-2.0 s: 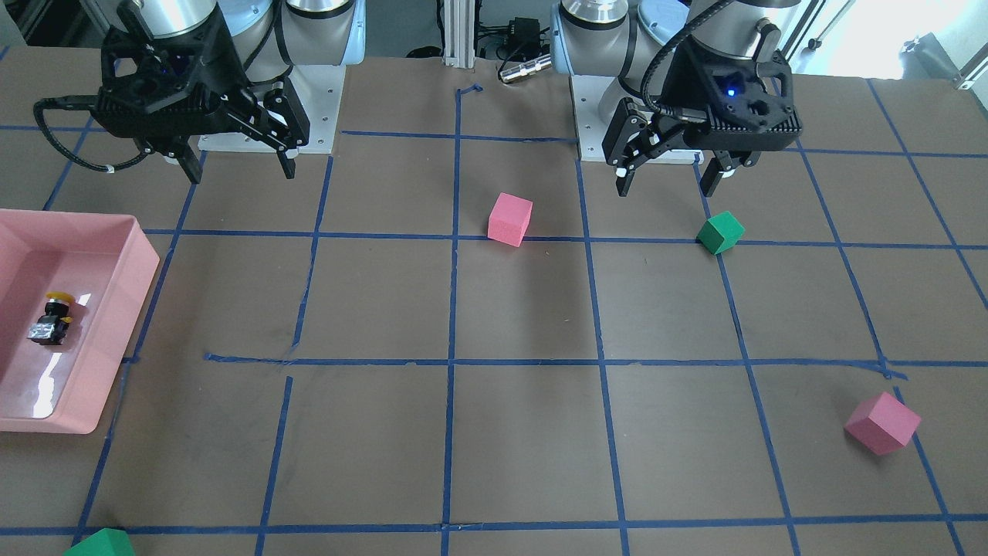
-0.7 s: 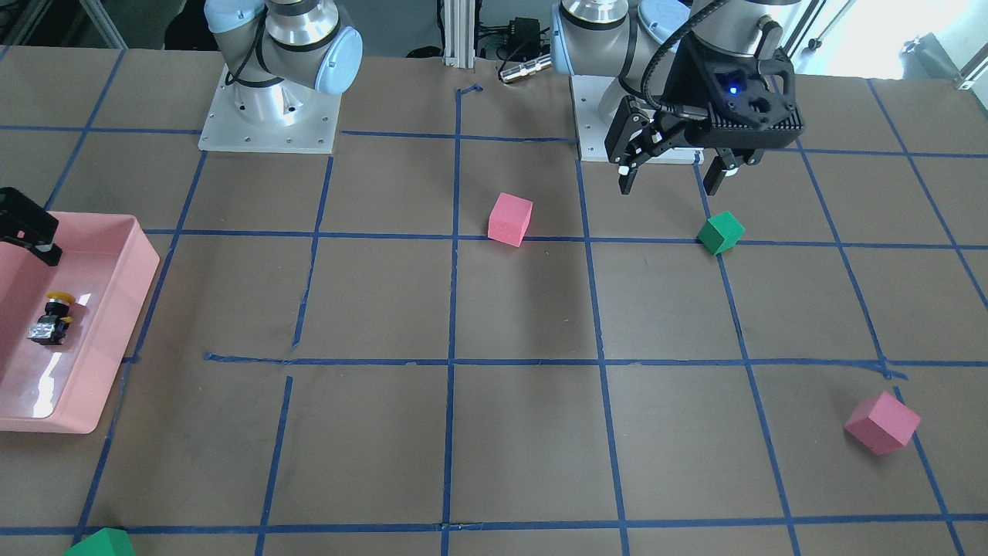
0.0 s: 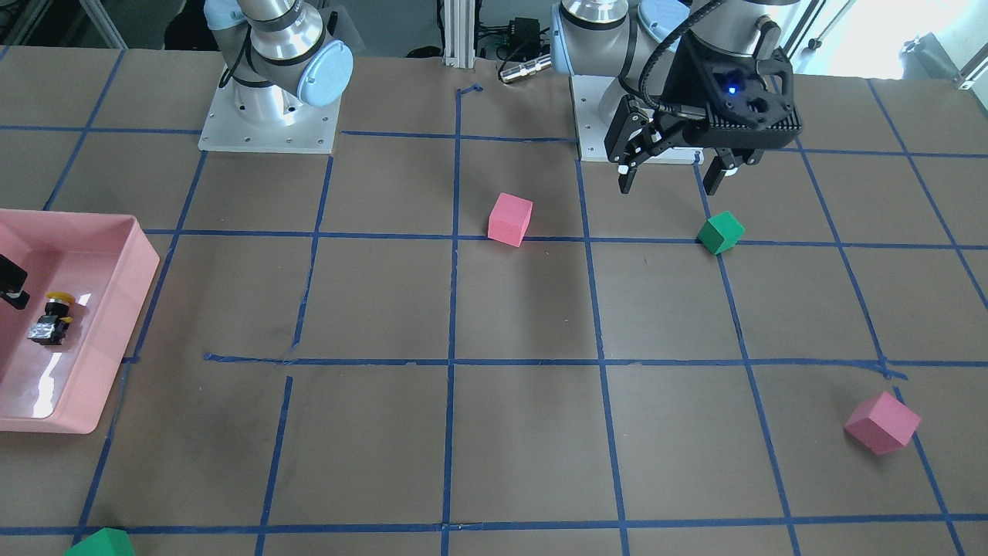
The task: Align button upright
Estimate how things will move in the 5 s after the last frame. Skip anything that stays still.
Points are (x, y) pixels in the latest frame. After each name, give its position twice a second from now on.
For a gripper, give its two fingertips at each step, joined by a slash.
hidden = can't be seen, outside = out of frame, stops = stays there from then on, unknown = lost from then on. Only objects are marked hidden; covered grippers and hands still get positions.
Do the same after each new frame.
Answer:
yellow-capped push button: (51, 320) (51, 320) (51, 320) (51, 320) (51, 320) (51, 320) (51, 320) (51, 320) (51, 320) (38, 313) (18, 303)
robot's right gripper: (25, 306)/outside (31, 314)/outside (33, 319)/outside (39, 337)/outside (68, 335)/(9, 332) (74, 335)/(16, 332) (79, 336)/(22, 333) (80, 337)/(24, 334) (79, 336)/(30, 334) (63, 337)/(37, 337) (29, 321)/(0, 321)

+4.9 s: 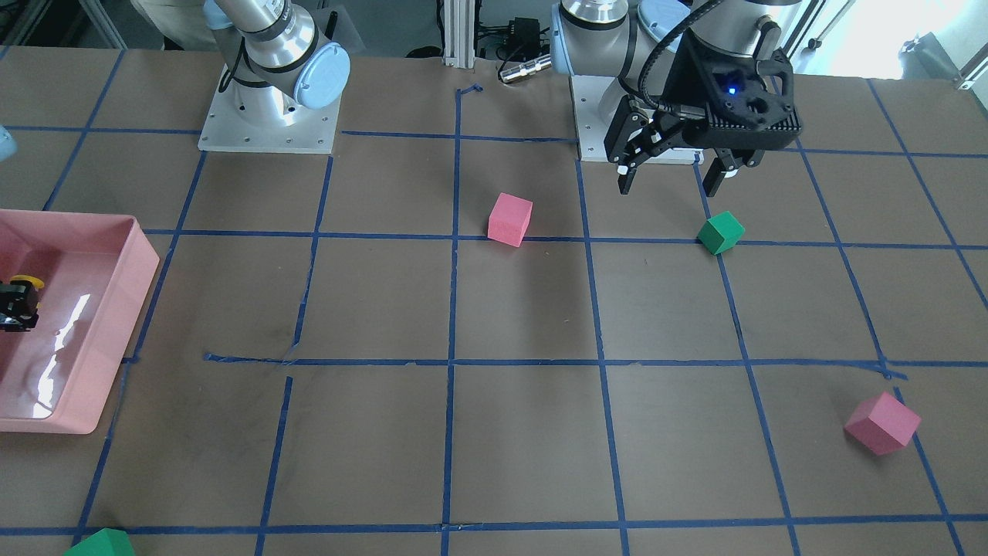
yellow-capped push button: (18, 303) hidden hidden hidden hidden hidden hidden hidden hidden hidden (462, 349)
robot's right gripper: (36, 325)/(8, 325) (7, 316)/outside (167, 338)/(133, 341) (353, 344)/(323, 344) (431, 360)/(405, 359) (475, 363)/(450, 364) (481, 363)/(457, 363) (481, 364)/(457, 364) (478, 363)/(454, 364) (478, 359)/(451, 359) (494, 344)/(437, 346)

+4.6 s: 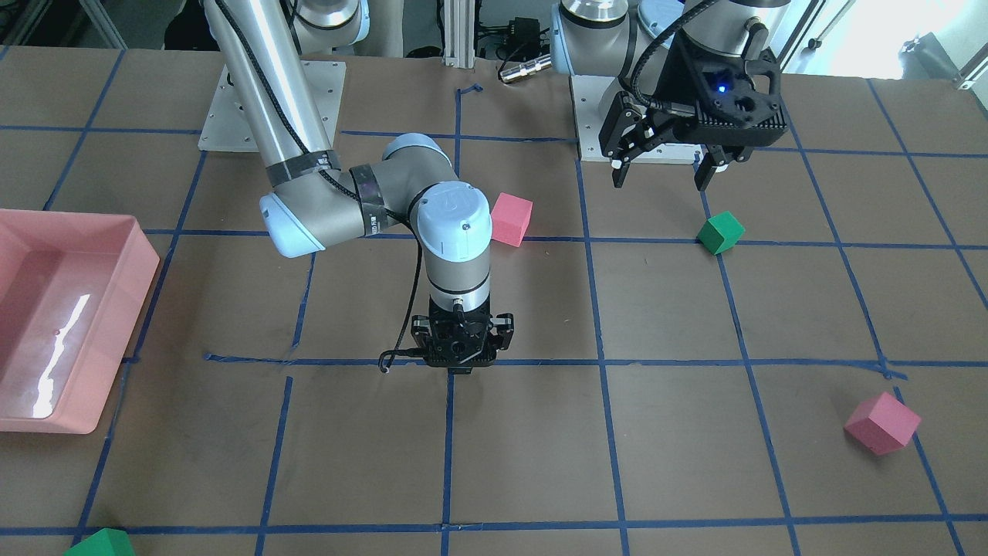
yellow-capped push button: (462, 349) (462, 348) (462, 348) (462, 347) (462, 347) (462, 347) (462, 347) (462, 347) (464, 351) (473, 361) (481, 370)
robot's left gripper: (694, 185)/(619, 184) (692, 188)/(618, 187) (684, 205)/(611, 206) (617, 258)/(548, 257) (567, 310)/(506, 308) (527, 327)/(469, 329) (499, 326)/(447, 333) (492, 331)/(441, 336) (484, 337)/(444, 338) (477, 341)/(452, 341) (496, 366)/(469, 366)
robot's right gripper: (485, 355)/(447, 356) (489, 338)/(430, 340) (378, 304)/(309, 306) (294, 223)/(216, 224) (269, 203)/(188, 205) (250, 205)/(169, 207) (260, 193)/(179, 195) (272, 195)/(191, 197) stops

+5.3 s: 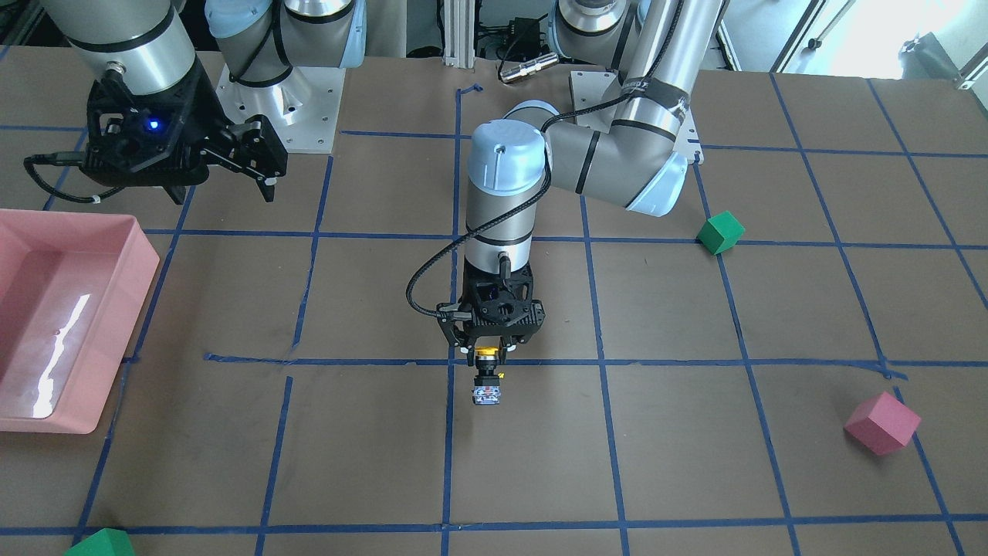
yellow-capped push button: (486, 377) (470, 366) (453, 354) (437, 343) (440, 341) (444, 343) stops
robot's left gripper: (500, 360)/(473, 362) (470, 334)/(447, 344) (454, 326)/(437, 343) (439, 328)/(424, 347) (442, 325)/(427, 344) (448, 322)/(433, 342) (470, 314)/(439, 353) (509, 294)/(469, 334) (577, 238)/(519, 261) (670, 199)/(593, 198) (686, 189)/(608, 182)

